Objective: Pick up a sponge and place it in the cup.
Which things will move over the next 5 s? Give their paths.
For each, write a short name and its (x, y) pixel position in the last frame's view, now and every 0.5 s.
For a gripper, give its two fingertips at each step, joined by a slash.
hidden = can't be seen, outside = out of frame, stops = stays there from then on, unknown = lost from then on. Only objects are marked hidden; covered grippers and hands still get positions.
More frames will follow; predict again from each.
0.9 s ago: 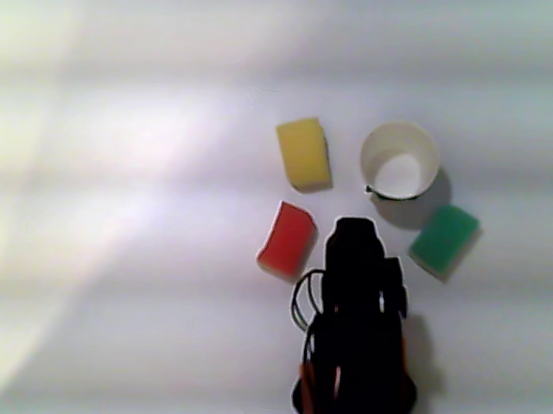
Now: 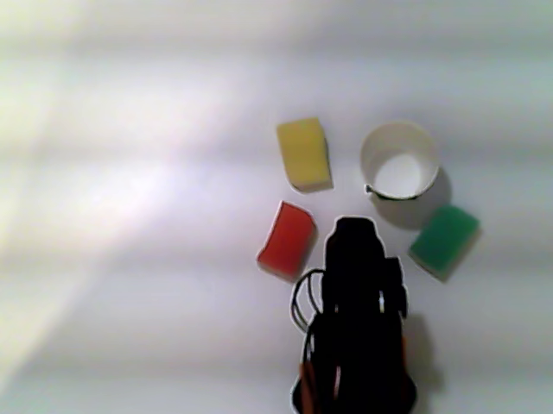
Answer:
red sponge: (288, 241) (288, 241) (288, 241) (288, 241) (288, 241) (288, 241) (288, 241) (286, 241) (282, 243) (278, 244) (283, 215)
black robot gripper: (355, 240)/(355, 247) (355, 240)/(355, 247) (357, 240)/(357, 247) (357, 243)/(357, 250) (322, 206)/(325, 217) (285, 215)/(300, 240) (266, 219)/(293, 263) (269, 221)/(296, 266) (272, 230)/(290, 260) (276, 240)/(283, 253) (280, 210)/(286, 223)

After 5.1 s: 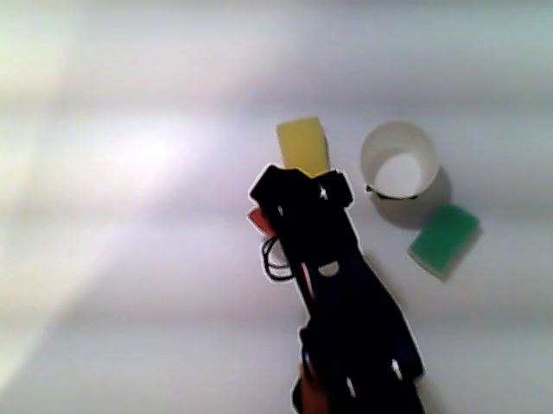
red sponge: (284, 209) (328, 149) (384, 130) (394, 143) (393, 159) stops
black robot gripper: (281, 204)/(287, 217) (325, 146)/(330, 160) (382, 125)/(385, 139) (395, 128)/(397, 152) (392, 135)/(395, 166) (371, 139)/(374, 158) (350, 144)/(353, 151) (359, 155)/(360, 161) (344, 148)/(346, 154) (333, 182)/(335, 189) (359, 235)/(359, 242)

